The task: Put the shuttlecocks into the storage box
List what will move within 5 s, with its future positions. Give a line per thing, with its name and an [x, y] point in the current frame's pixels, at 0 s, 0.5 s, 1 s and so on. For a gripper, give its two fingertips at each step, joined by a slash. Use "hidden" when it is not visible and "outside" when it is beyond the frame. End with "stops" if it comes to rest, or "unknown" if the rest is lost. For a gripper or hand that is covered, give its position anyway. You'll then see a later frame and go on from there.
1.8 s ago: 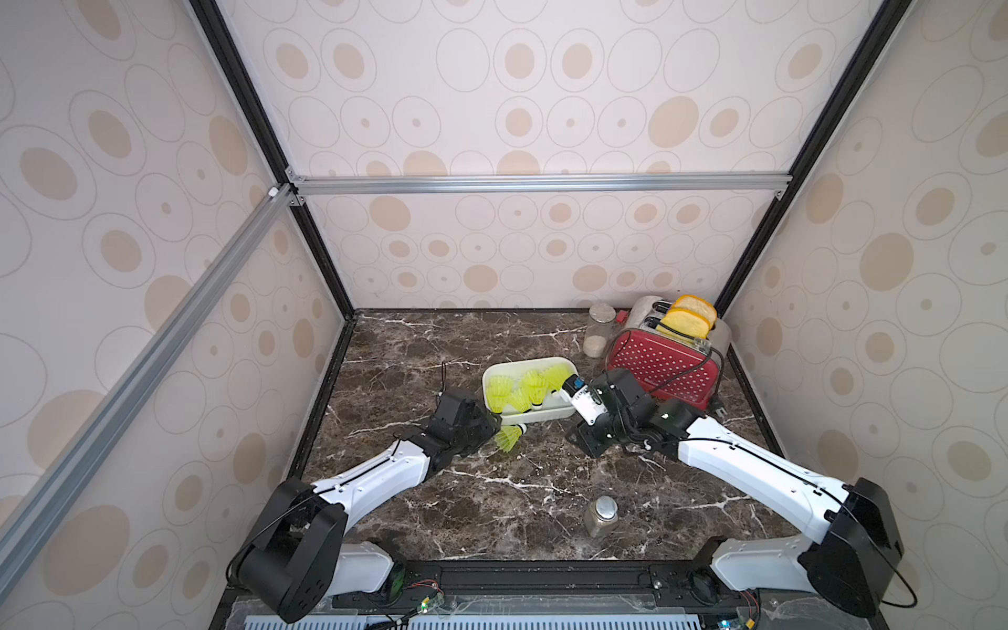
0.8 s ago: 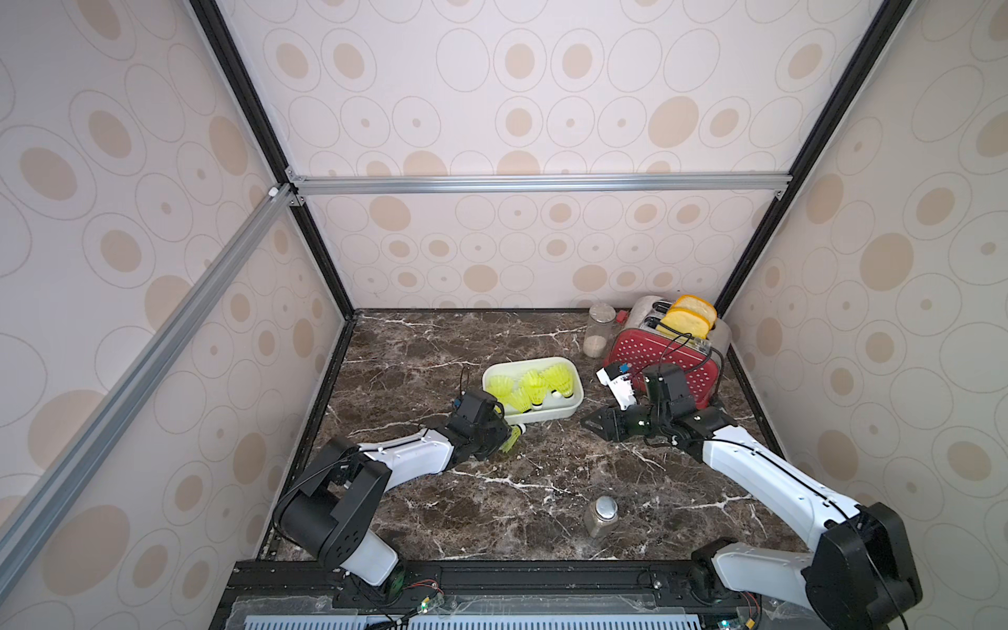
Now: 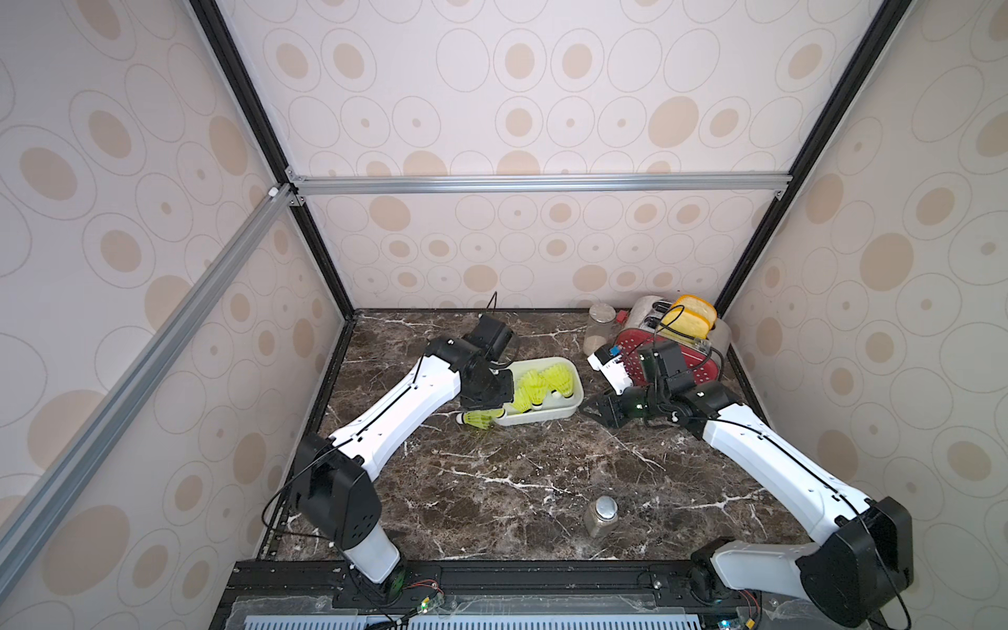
yellow shuttlecock: [493, 411] [492, 379] [495, 379] [498, 384] [498, 387] [498, 389] [499, 389] [499, 389] [499, 389] hidden hidden
robot's left gripper: [499, 403]/[500, 402] [494, 373]/[495, 373] [505, 377]/[505, 377] [504, 381]/[505, 381] [504, 385]/[505, 386] [493, 381]/[509, 389] [483, 356]/[501, 364] [439, 405]/[460, 406] [425, 453]/[449, 450] [395, 475]/[439, 468] [393, 474]/[437, 467]
robot's right gripper: [580, 409]/[589, 403] [579, 417]/[589, 411] [578, 393]/[590, 388] [571, 374]/[583, 375] [565, 370]/[576, 372] [564, 367]/[575, 369] [565, 370]/[577, 371] [530, 409]/[542, 402] [490, 431]/[502, 423] [469, 420]/[483, 415] [468, 424]/[481, 420]

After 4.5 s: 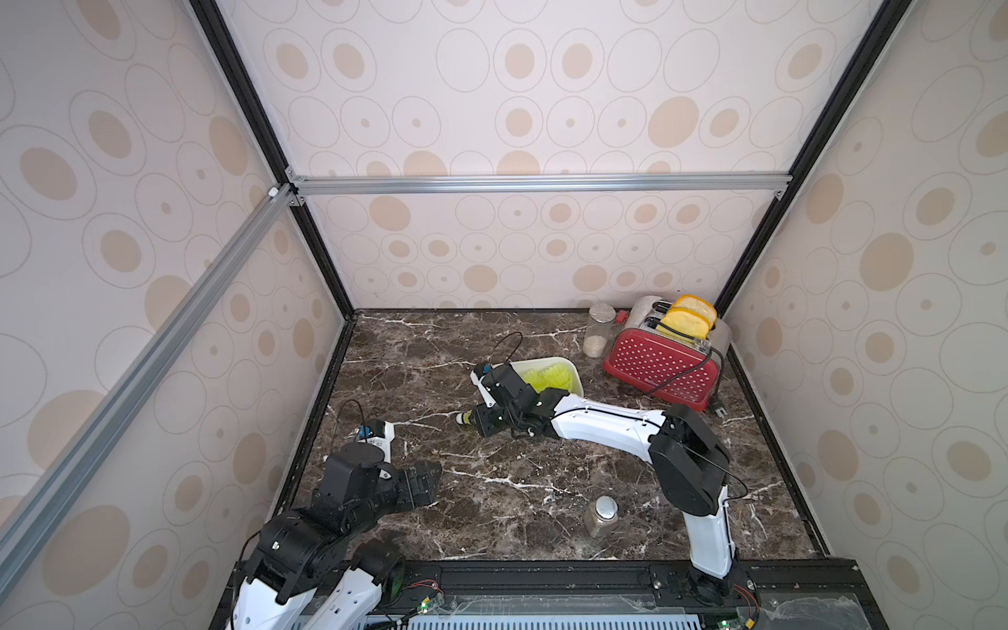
yellow shuttlecock: [476, 417] [473, 416] [471, 415] [469, 414] hidden hidden [543, 375] [556, 375] stops
robot's left gripper: [396, 475]/[440, 468] [393, 474]/[437, 467] [397, 476]/[440, 470] [399, 477]/[442, 471] [399, 477]/[442, 472] [416, 457]/[458, 454] [449, 424]/[488, 420] [452, 421]/[492, 412] stops
robot's right gripper: [469, 420]/[483, 414] [468, 424]/[481, 420] [465, 420]/[478, 416] [466, 418]/[481, 413] [464, 416]/[465, 415] [488, 392]/[489, 391] [551, 368]/[552, 367] [557, 371]/[557, 370] [550, 371]/[551, 370] [549, 380]/[549, 379] [547, 384]/[548, 374]

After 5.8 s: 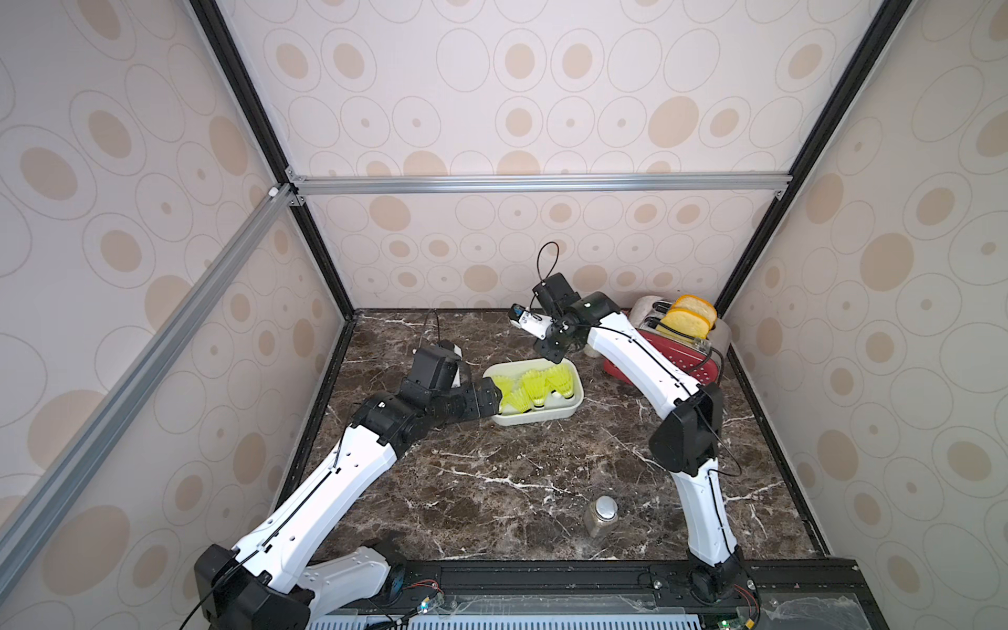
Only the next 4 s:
robot's left gripper: [460, 404]/[500, 395] [459, 389]/[500, 378] [443, 394]/[485, 383] [384, 400]/[434, 392] [362, 417]/[407, 408] [367, 409]/[407, 405] [373, 394]/[413, 390] [364, 400]/[404, 392] [365, 399]/[404, 392]
robot's right gripper: [542, 352]/[549, 340] [600, 356]/[623, 349] [613, 394]/[652, 386] [659, 409]/[708, 402] [686, 433]/[736, 438] [688, 428]/[734, 433] [676, 402]/[719, 405] [670, 398]/[712, 400] [668, 393]/[709, 394]

